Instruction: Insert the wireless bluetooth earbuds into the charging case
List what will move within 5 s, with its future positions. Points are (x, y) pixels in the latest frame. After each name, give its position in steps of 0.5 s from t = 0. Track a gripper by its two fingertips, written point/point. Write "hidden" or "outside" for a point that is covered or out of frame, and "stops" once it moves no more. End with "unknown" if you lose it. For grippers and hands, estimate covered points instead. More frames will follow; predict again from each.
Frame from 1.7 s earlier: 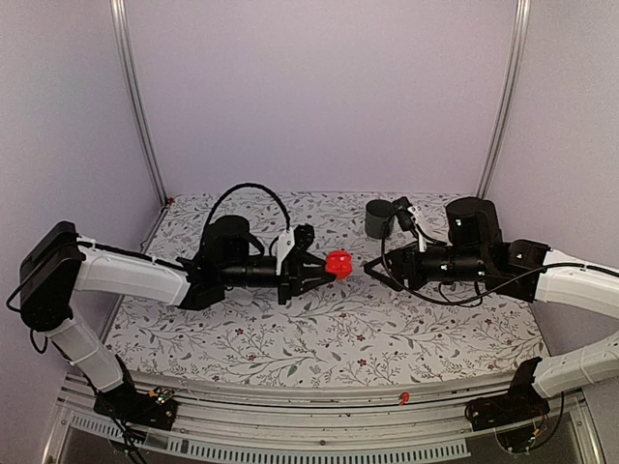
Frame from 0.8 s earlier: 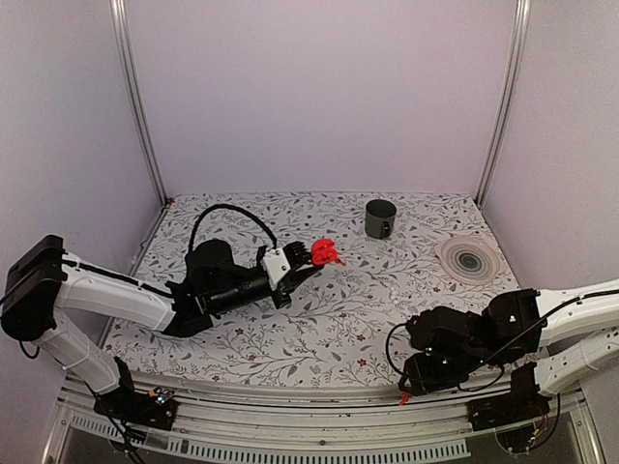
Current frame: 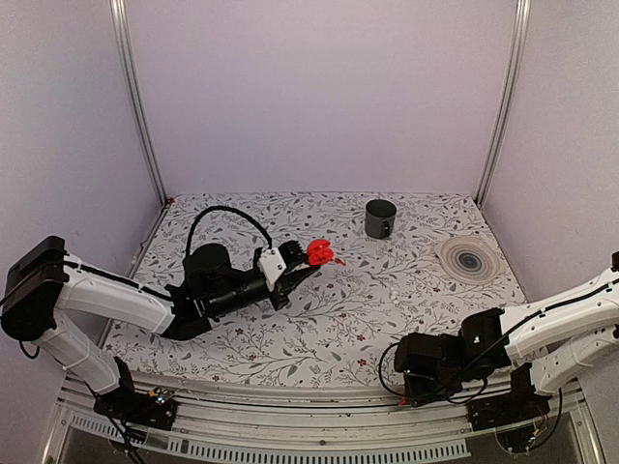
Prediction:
red earbud: (404, 398) (404, 398) (404, 398) (404, 398) (403, 376) (402, 347) (401, 323) stops
robot's right gripper: (405, 397)/(421, 393) (399, 392)/(410, 389) (400, 397)/(411, 394) (402, 396)/(408, 394) (401, 376)/(406, 374) (406, 319)/(412, 319) (393, 316)/(411, 318) (402, 307)/(413, 309) (399, 314)/(408, 315) (400, 315)/(407, 317) (401, 319)/(405, 319)

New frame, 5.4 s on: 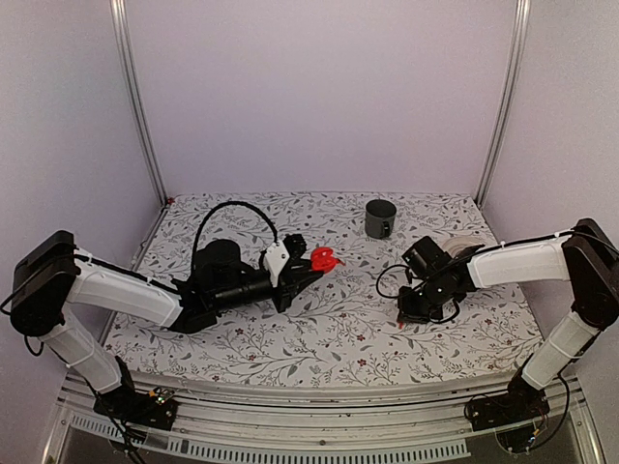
red earbud: (400, 323) (401, 324) (401, 325) (397, 325) (391, 325) stops
robot's right gripper: (399, 319)/(403, 319) (398, 320)/(404, 321) (398, 321)/(402, 321) (397, 320)/(402, 320) (390, 317)/(395, 318) (385, 317)/(390, 316) (385, 321)/(390, 319) (386, 323)/(391, 321) (386, 323)/(391, 322) (385, 320)/(387, 319) (386, 317)/(387, 317)

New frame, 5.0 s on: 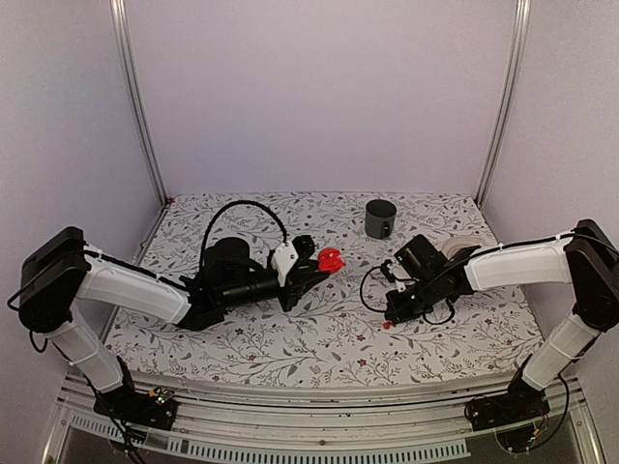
red charging case: (330, 260) (330, 261) (330, 265) stops
red earbud: (388, 325) (385, 322) (385, 323) (386, 326) (388, 330) (388, 327) (376, 329) stops
robot's left gripper: (323, 266)/(327, 274) (324, 267)/(328, 275) (328, 275)/(331, 284) (327, 278)/(330, 287) (325, 277)/(327, 287) stops
robot's right gripper: (386, 317)/(387, 317) (381, 322)/(396, 318) (374, 321)/(392, 317) (368, 329)/(386, 327) (377, 322)/(394, 321) (384, 327)/(395, 326) (369, 334)/(381, 333) (375, 314)/(389, 314) (367, 319)/(382, 315) (366, 326)/(380, 322) (367, 328)/(382, 325)

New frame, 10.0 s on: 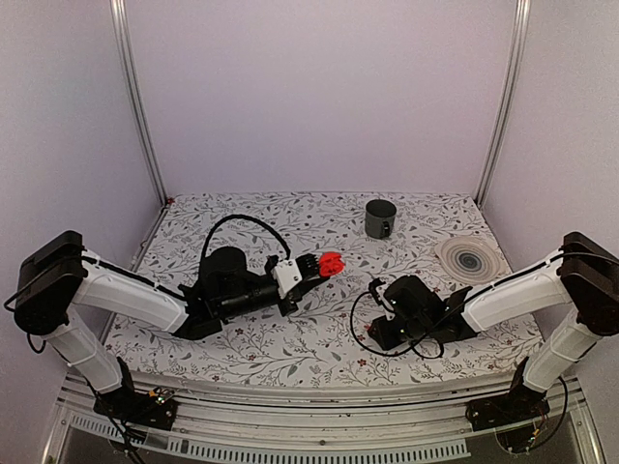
red charging case: (331, 264) (331, 264) (331, 265) (332, 269) (330, 266) (325, 263) (318, 258) stops
red earbud: (369, 329) (370, 329) (368, 325) (357, 308) (357, 308) (361, 309) (359, 312) (359, 312) hidden hidden hidden
robot's left gripper: (325, 269)/(328, 278) (325, 269)/(328, 278) (325, 270)/(328, 279) (326, 275)/(329, 283) (324, 270)/(328, 279) (318, 267)/(322, 276) (311, 264)/(316, 272) stops
robot's right gripper: (370, 333)/(379, 329) (370, 335)/(377, 331) (371, 334)/(376, 332) (371, 335)/(376, 332) (360, 319)/(376, 312) (355, 307)/(369, 298) (347, 315)/(360, 307) (348, 318)/(361, 312) (355, 312)/(365, 306) (347, 306)/(356, 301) (345, 303)/(356, 299)

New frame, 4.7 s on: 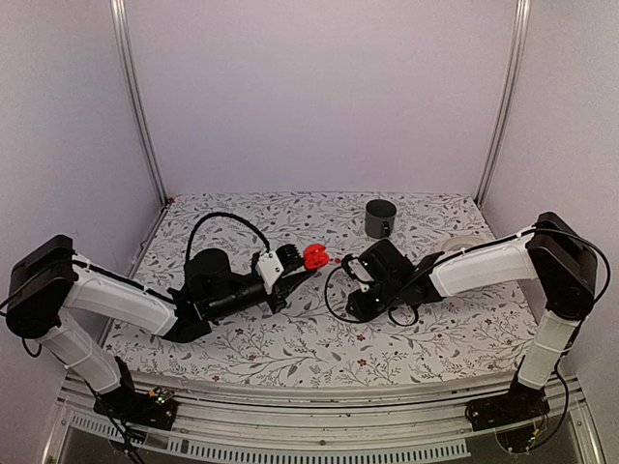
red charging case: (315, 256) (315, 256) (315, 256) (315, 256) (315, 256) (311, 254) (300, 249) (289, 244) (280, 241) (277, 242) (281, 245)
robot's left gripper: (310, 262)/(314, 270) (310, 262)/(314, 270) (310, 262)/(314, 270) (309, 262)/(314, 270) (310, 262)/(314, 270) (310, 262)/(314, 270) (309, 261)/(313, 270) (287, 251)/(292, 258) (275, 249)/(281, 255) stops

